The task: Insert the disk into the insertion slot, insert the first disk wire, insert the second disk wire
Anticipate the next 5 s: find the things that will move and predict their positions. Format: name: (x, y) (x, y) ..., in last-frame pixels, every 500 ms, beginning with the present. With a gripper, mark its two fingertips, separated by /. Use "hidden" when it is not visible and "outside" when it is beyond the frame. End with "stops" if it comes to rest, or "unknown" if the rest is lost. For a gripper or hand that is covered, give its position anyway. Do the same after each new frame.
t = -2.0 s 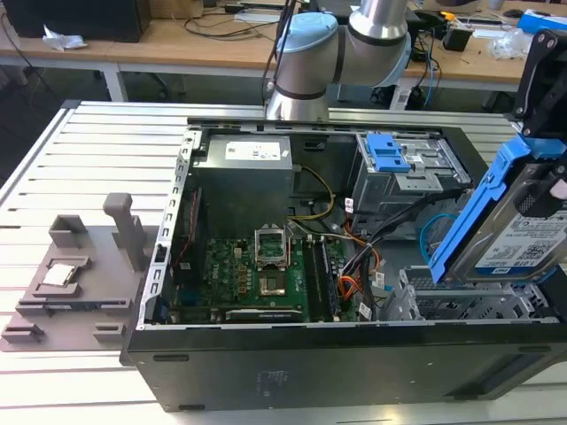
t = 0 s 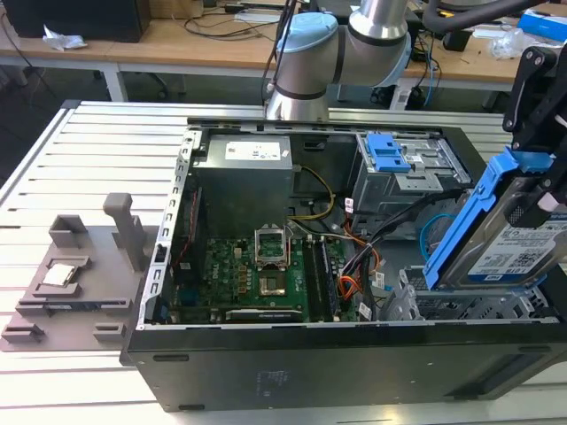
hard disk in blue caddy: (512, 226) (510, 228) (509, 230) (504, 224) (498, 221) (494, 227) (489, 233) (484, 239) (480, 244) (474, 251) (471, 255)
gripper: (500, 194)/(517, 219) (498, 196)/(515, 221) (496, 198)/(512, 223) (491, 193)/(506, 217) (484, 191)/(498, 214) (480, 197)/(494, 220) (476, 203)/(489, 226) (471, 211)/(483, 234) (467, 217)/(479, 240) (461, 225)/(473, 248) (457, 231)/(468, 254)

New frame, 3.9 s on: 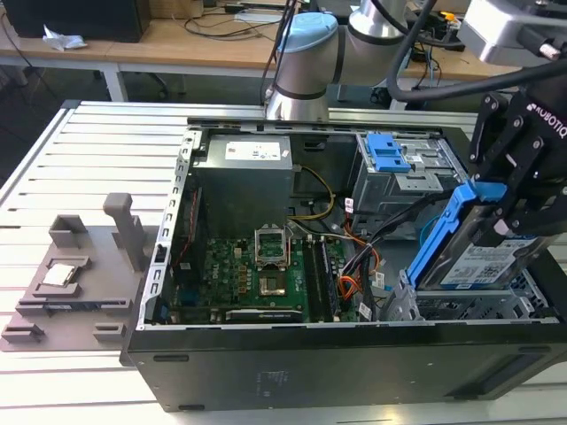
hard disk in blue caddy: (481, 243) (475, 250) (471, 255) (469, 259) (467, 262) (466, 263) (465, 265) (459, 275) (455, 282) (447, 296) (446, 299)
gripper: (468, 216)/(480, 239) (463, 223)/(474, 246) (458, 230)/(469, 253) (455, 234)/(466, 257) (453, 238)/(463, 260) (452, 239)/(463, 261) (452, 239)/(463, 262) (451, 236)/(465, 264) (452, 235)/(465, 264) (457, 228)/(471, 256) (457, 229)/(468, 252)

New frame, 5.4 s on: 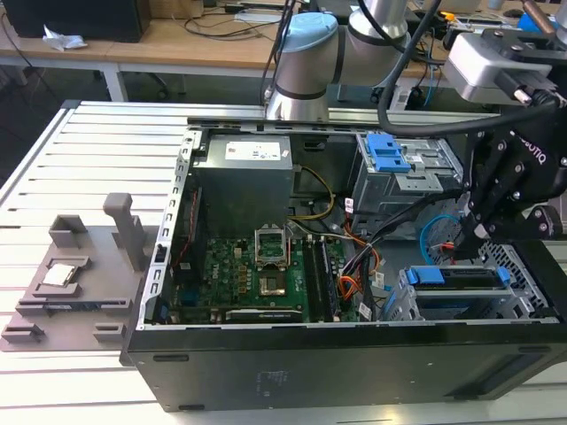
gripper: (462, 240)/(462, 241) (466, 241)/(466, 242) (483, 241)/(483, 242) (486, 243)/(486, 243) (487, 245)/(487, 246) (485, 249)/(485, 249) (482, 252)/(482, 252) (482, 252)/(482, 253) (482, 252)/(482, 253) (480, 250)/(483, 255) (476, 242)/(489, 263)

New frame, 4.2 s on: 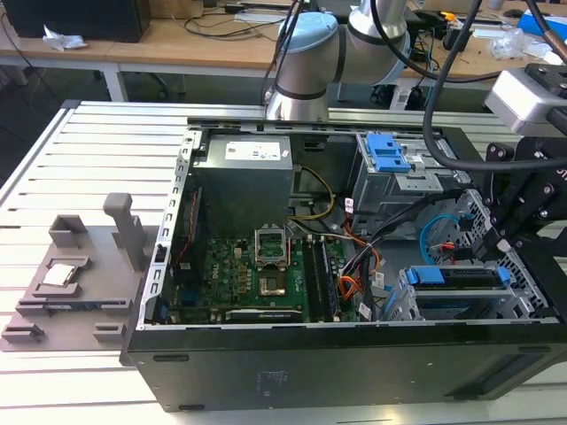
gripper: (482, 252)/(482, 253) (478, 247)/(485, 259) (475, 242)/(488, 263) (471, 238)/(484, 260) (466, 241)/(479, 263) (465, 244)/(477, 265) (463, 246)/(475, 267) (462, 247)/(474, 268) (461, 247)/(474, 268) (458, 238)/(469, 259) (458, 233)/(470, 253)

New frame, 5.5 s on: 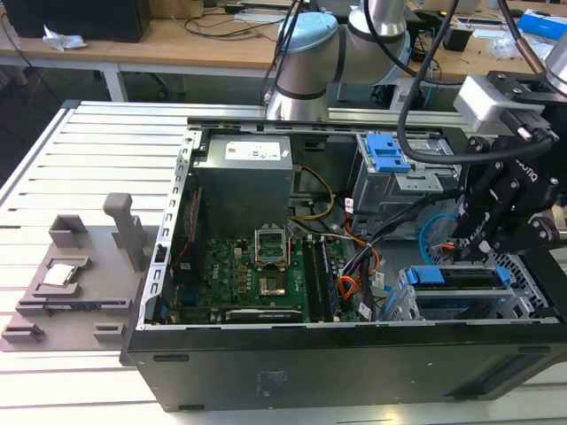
black power connector with colored wires: (458, 251) (458, 251) (457, 252) (456, 252) (458, 255) (461, 258) (466, 260) (475, 260) (478, 259) (476, 259) (473, 259)
gripper: (456, 235)/(467, 255) (455, 239)/(465, 258) (457, 244)/(462, 254) (458, 247)/(461, 252) (460, 250)/(463, 255) (464, 258)/(466, 263) (470, 258)/(473, 263) (481, 257)/(484, 263) (485, 258)/(488, 263) (484, 258)/(487, 263) (480, 258)/(483, 263)

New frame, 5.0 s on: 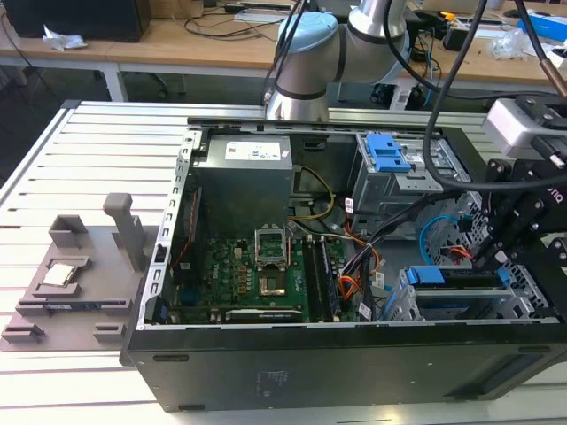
gripper: (480, 258)/(483, 263) (476, 257)/(479, 262) (473, 258)/(476, 263) (471, 260)/(474, 265) (472, 262)/(474, 267) (472, 263)/(474, 268) (471, 265)/(474, 270) (476, 255)/(482, 266) (497, 234)/(497, 234) (501, 227)/(502, 228) (501, 227)/(502, 228)

